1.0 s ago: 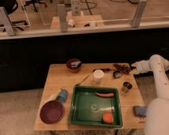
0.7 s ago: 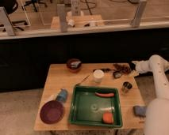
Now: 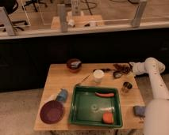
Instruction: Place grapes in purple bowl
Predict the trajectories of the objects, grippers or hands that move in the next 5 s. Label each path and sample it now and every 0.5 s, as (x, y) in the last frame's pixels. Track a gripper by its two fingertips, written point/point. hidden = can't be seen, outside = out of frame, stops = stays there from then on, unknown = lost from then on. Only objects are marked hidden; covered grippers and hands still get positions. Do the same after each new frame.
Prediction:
bunch of red grapes: (123, 69) (122, 69) (122, 68) (124, 68) (133, 64) (133, 65) (133, 64) (133, 69) (132, 78) (129, 82) (125, 86)
robot's right gripper: (127, 77)/(130, 65) (127, 74)/(129, 69) (129, 71)/(129, 71) (133, 66)/(133, 65) (138, 60)/(139, 59) (140, 59)/(139, 58) (139, 60)/(139, 58) (141, 63)/(141, 62) (141, 73)/(140, 71) (132, 79)/(132, 77) (132, 79)/(132, 77)

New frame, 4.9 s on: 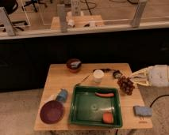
bunch of red grapes: (126, 85) (119, 89) (103, 88) (89, 98) (79, 103) (72, 105) (64, 108) (56, 109) (53, 109) (52, 109) (50, 111)
robot's right gripper: (132, 79)/(132, 77) (124, 79)/(123, 78) (107, 80)/(106, 79) (94, 89)/(93, 88) (81, 95)/(80, 95) (73, 98)/(71, 97) (66, 101)/(64, 101) (56, 103)/(55, 102) (52, 101)/(50, 101) (51, 101)/(49, 101) (49, 103)/(47, 103)

